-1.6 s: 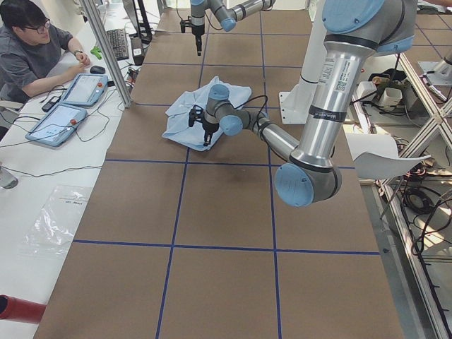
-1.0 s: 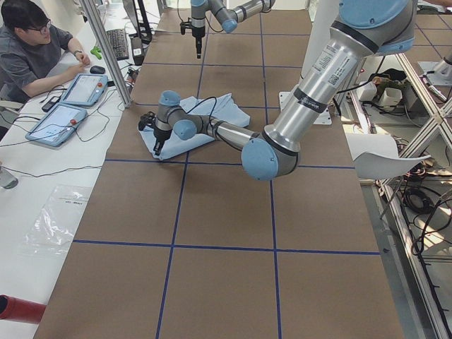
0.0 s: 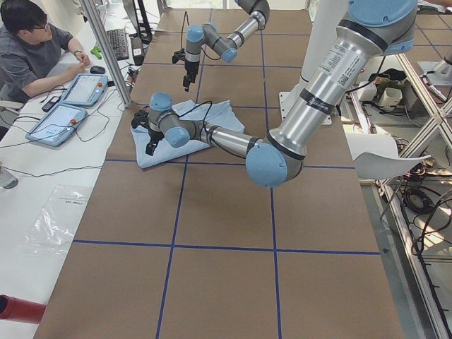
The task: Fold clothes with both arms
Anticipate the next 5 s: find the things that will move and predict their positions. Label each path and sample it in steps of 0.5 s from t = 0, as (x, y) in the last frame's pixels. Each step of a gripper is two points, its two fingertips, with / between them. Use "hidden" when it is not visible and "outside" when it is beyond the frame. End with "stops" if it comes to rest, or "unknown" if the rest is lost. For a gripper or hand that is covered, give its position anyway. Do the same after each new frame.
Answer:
light blue shirt: (184, 132) (184, 132) (184, 132) (184, 132) (184, 132) (193, 122) (204, 110) (208, 103) stops
robot's left gripper: (151, 155)/(160, 141) (155, 154)/(163, 139) (156, 155)/(164, 140) (157, 156)/(164, 141) (157, 156)/(164, 142) (158, 156)/(165, 141) (159, 154)/(166, 140) (162, 153)/(169, 139) (167, 149)/(174, 135) (170, 150)/(177, 135) (170, 151)/(178, 137)
robot's right gripper: (188, 90)/(193, 82) (187, 101)/(195, 95) (187, 105)/(193, 99) (189, 107)/(194, 101) (191, 105)/(192, 104) (200, 96)/(200, 96) (216, 82)/(216, 82) (219, 79)/(221, 76) (218, 76)/(220, 67) (230, 91)/(229, 81) (239, 96)/(234, 85)

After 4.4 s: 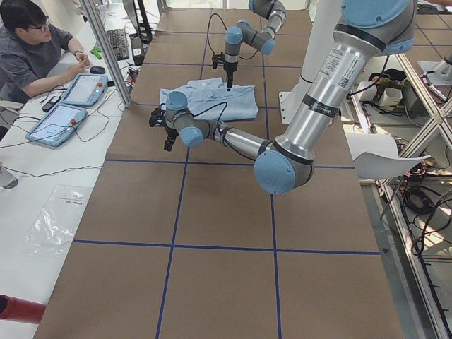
robot's right gripper: (228, 90)/(227, 80) (238, 96)/(234, 85) (238, 97)/(232, 86) (237, 96)/(232, 86) (235, 92)/(233, 90) (234, 82)/(233, 79) (235, 76)/(231, 69) (231, 78)/(225, 67) (228, 93)/(222, 82) (228, 92)/(222, 81) (227, 90)/(220, 78)

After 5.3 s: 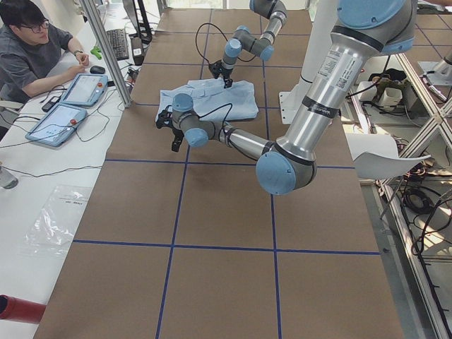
robot's left gripper: (177, 150)/(184, 136) (177, 150)/(184, 136) (177, 150)/(184, 136) (178, 150)/(184, 135) (178, 148)/(185, 134) (178, 148)/(185, 134) (178, 148)/(185, 134) (178, 148)/(185, 134) (179, 148)/(185, 134) (188, 138)/(194, 124) (219, 120)/(222, 105)
robot's right gripper: (225, 87)/(218, 76) (221, 76)/(214, 65) (219, 73)/(212, 62) (210, 88)/(205, 75) (206, 97)/(201, 85) (205, 97)/(200, 85) (206, 96)/(200, 83) (203, 87)/(197, 74) (200, 68)/(193, 56) (201, 67)/(195, 57) (212, 63)/(211, 55)

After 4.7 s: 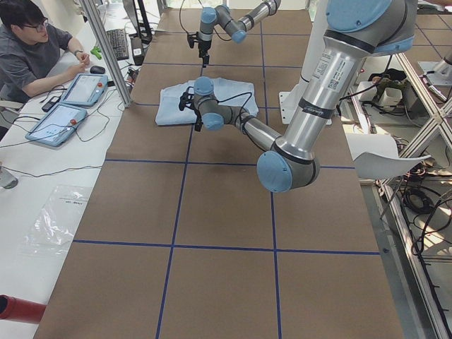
robot's left gripper: (199, 129)/(204, 115) (236, 117)/(237, 102) (255, 119)/(254, 106) (257, 119)/(254, 106) (254, 121)/(250, 109) (252, 120)/(250, 110) (252, 117)/(250, 111) (251, 114)/(251, 114) stops
robot's right gripper: (205, 67)/(201, 58) (218, 62)/(220, 55) (227, 67)/(230, 63) (229, 70)/(233, 66) (229, 70)/(233, 66) (229, 70)/(233, 66) (229, 70)/(233, 66) (231, 70)/(236, 67) (240, 78)/(248, 74) (246, 90)/(255, 86) (245, 91)/(254, 88)

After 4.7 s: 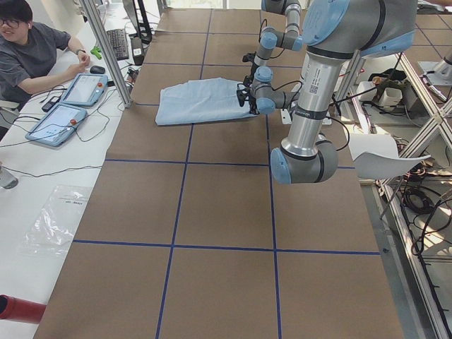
light blue shirt: (208, 102) (208, 102) (208, 102) (208, 102) (208, 102) (208, 101) (209, 101) (210, 100) (213, 100) (218, 100) (221, 100)
robot's left gripper: (251, 113)/(251, 113) (251, 112)/(251, 112) (251, 112)/(251, 112) (251, 112)/(251, 112) (251, 112)/(251, 112) (251, 112)/(251, 112) (251, 111)/(251, 111) (255, 103)/(255, 103) (264, 90)/(264, 90) (258, 83)/(258, 83) (234, 88)/(234, 88)
robot's right gripper: (246, 91)/(255, 88) (245, 91)/(253, 88) (245, 91)/(253, 89) (245, 92)/(253, 90) (244, 93)/(252, 90) (244, 92)/(247, 91) (244, 91)/(244, 91) (247, 87)/(247, 87) (261, 73)/(262, 73) (260, 67)/(260, 67) (240, 70)/(241, 70)

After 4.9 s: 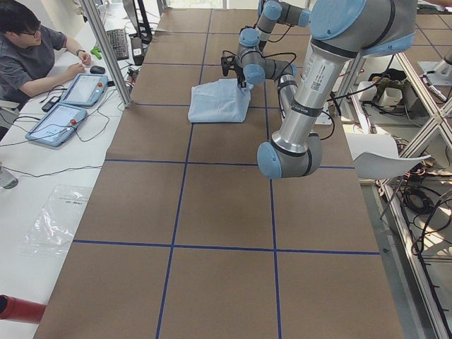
robot's left gripper: (239, 87)/(239, 87) (222, 92)/(222, 92) (211, 102)/(211, 102) (205, 107)/(205, 107) (200, 110)/(201, 98) (209, 115)/(210, 102) (206, 116)/(208, 103) (198, 117)/(203, 105) stops
robot's right gripper: (246, 70)/(246, 70) (223, 72)/(224, 72) (210, 84)/(211, 84) (208, 89)/(209, 88) (203, 85)/(210, 80) (203, 83)/(211, 77) (203, 86)/(210, 80) (202, 94)/(207, 87) (203, 99)/(206, 91) (199, 102)/(204, 96) (201, 101)/(203, 99)

